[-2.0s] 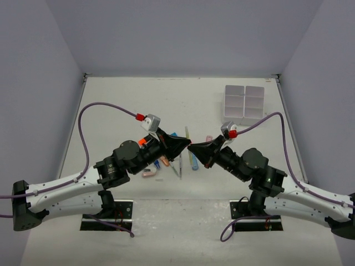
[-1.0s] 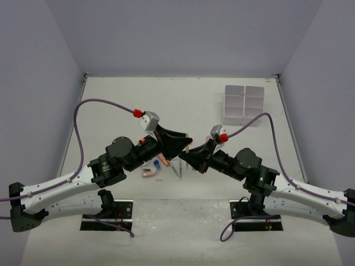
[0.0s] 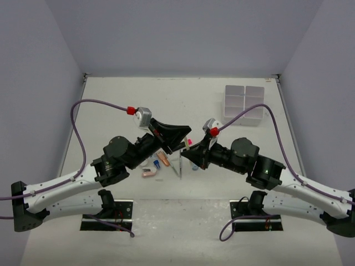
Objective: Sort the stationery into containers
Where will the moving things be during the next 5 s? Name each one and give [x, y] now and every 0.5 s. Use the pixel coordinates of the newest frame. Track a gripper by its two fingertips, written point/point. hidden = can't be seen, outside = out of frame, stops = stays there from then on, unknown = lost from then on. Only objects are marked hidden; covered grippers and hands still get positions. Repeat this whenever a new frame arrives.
yellow pen: [188, 150] hidden [194, 132] hidden hidden hidden [242, 93] stops
grey-purple pen: [180, 164] [180, 164] [180, 164] [180, 164] [180, 164] [180, 164] [180, 164] [180, 164] [180, 164] [180, 162] [192, 154]
robot's left gripper: [191, 130]/[192, 130] [190, 126]/[190, 126] [191, 127]/[204, 139] [155, 131]/[178, 134] [147, 149]/[168, 154] [136, 151]/[158, 155] [128, 152]/[150, 154] [127, 152]/[150, 154] [128, 152]/[150, 154] [128, 153]/[150, 155] [139, 168]/[160, 163]
robot's right gripper: [182, 150]/[182, 149] [179, 148]/[180, 147] [179, 143]/[179, 143] [232, 89]/[233, 89] [239, 79]/[240, 80] [232, 81]/[241, 85] [196, 110]/[201, 111] [178, 158]/[183, 157] [177, 163]/[181, 163] [180, 163]/[181, 163] [193, 154]/[193, 154]

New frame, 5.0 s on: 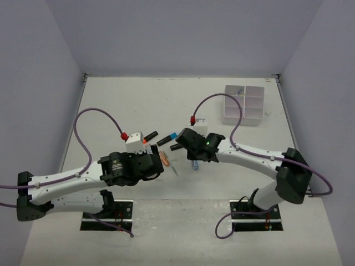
grey-purple pen: [192, 154] [201, 154] [204, 154] [204, 154] [199, 158] [191, 168] [183, 170] [185, 167] [187, 165] stops
robot's left gripper: [139, 168]/[160, 163] [150, 179]/[164, 170] [155, 177]/[162, 171] [153, 181]/[159, 175] [156, 180]/[159, 177] [166, 169]/[166, 169] [180, 136]/[180, 136] [183, 135]/[183, 135] [186, 135]/[186, 135] stops
robot's right gripper: [193, 154]/[193, 154] [202, 151]/[202, 151] [206, 153]/[206, 153] [204, 152]/[204, 152] [203, 153]/[203, 153] [191, 164]/[192, 164] [182, 171]/[182, 171] [186, 165]/[186, 165] [187, 164]/[187, 164] stops

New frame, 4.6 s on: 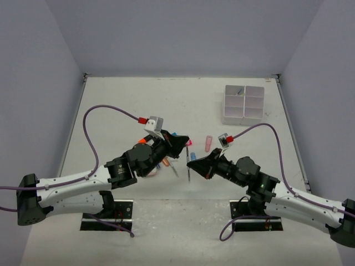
grey-purple pen: [188, 163] [188, 163] [189, 161] [188, 155] [187, 145] [186, 146] [186, 147] [185, 149] [185, 150] [183, 147] [189, 137]
robot's left gripper: [187, 136]/[187, 137] [186, 136]/[186, 136] [187, 136]/[187, 136] [189, 134]/[189, 134] [188, 138]/[190, 139] [190, 141]/[190, 141] [187, 136]/[193, 143] [186, 131]/[192, 137] [187, 132]/[188, 134] [187, 132]/[187, 133] [182, 128]/[182, 128]
robot's right gripper: [188, 163]/[188, 163] [188, 163]/[189, 162] [189, 162]/[189, 161] [188, 155]/[188, 155] [188, 146]/[188, 146] [182, 148]/[184, 146] [179, 150]/[180, 149] [179, 152]/[179, 152] [178, 154]/[178, 153] [179, 151]/[180, 150] [179, 145]/[179, 144]

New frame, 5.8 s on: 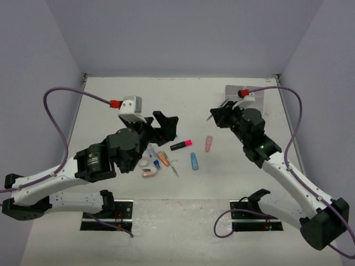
grey-purple pen: [217, 110] hidden hidden hidden [240, 93] stops
green pen: [171, 164] [171, 164] [171, 164] [171, 164] [171, 164] [170, 164] [168, 164] [167, 164] [168, 149] [201, 137] [219, 135]
robot's left gripper: [154, 118]/[177, 118] [141, 149]/[163, 149] [131, 149]/[152, 146] [125, 150]/[148, 148] [114, 150]/[138, 147] [111, 150]/[134, 146] [113, 150]/[135, 147] [113, 150]/[135, 147] [115, 150]/[137, 147] [150, 163]/[167, 155] [169, 163]/[173, 159]
robot's right gripper: [212, 109]/[213, 109] [241, 80]/[241, 80] [235, 82]/[239, 85] [226, 79]/[234, 83] [172, 153]/[175, 151] [171, 163]/[173, 162] [170, 164]/[172, 163] [167, 164]/[169, 163] [170, 156]/[170, 156] [213, 133]/[213, 133] [221, 138]/[221, 138]

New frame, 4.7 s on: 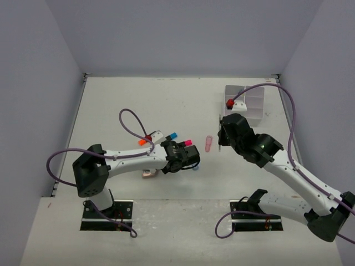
green pen: [220, 132] [219, 137] [218, 139] [217, 140] [216, 140] [209, 149] [192, 166] [183, 164] [185, 161] stops
robot's left gripper: [165, 164]/[172, 159] [169, 165]/[174, 159] [169, 165]/[176, 158] [170, 164]/[176, 157] [171, 163]/[175, 158] [172, 159]/[172, 159] [173, 131]/[173, 131] [181, 136]/[181, 136] [186, 138]/[186, 138] stops
robot's right gripper: [220, 133]/[220, 133] [220, 137]/[220, 137] [219, 139]/[219, 139] [217, 140]/[218, 140] [217, 140]/[217, 140] [210, 145]/[210, 145] [185, 174]/[185, 174] [183, 165]/[184, 165] stops

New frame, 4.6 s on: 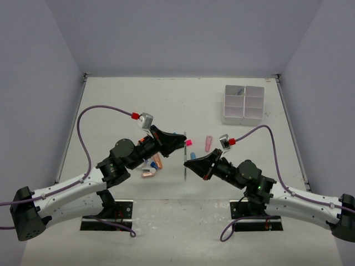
green pen: [185, 160] [186, 159] [186, 157] [186, 150] [183, 142] [181, 140] [180, 143] [180, 145] [179, 143] [176, 139] [175, 137]
clear greenish pen cap: [185, 136] [185, 136] [186, 136] [185, 133] [181, 126] [180, 123] [180, 127] [179, 129] hidden hidden hidden
robot's left gripper: [185, 136]/[185, 136] [186, 136]/[186, 136] [186, 135]/[186, 135] [186, 134]/[186, 134] [182, 130]/[184, 132] [184, 134]/[185, 135] [180, 129]/[187, 138] [177, 119]/[184, 127] [184, 124]/[184, 124] [174, 121]/[174, 121] [185, 118]/[186, 118]
robot's right gripper: [185, 162]/[185, 162] [185, 162]/[185, 162] [186, 159]/[186, 159] [186, 152]/[186, 152] [184, 144]/[184, 144] [175, 144]/[177, 141] [171, 147]/[172, 146] [170, 150]/[171, 149] [171, 150]/[172, 149] [170, 143]/[171, 142] [166, 141]/[167, 140]

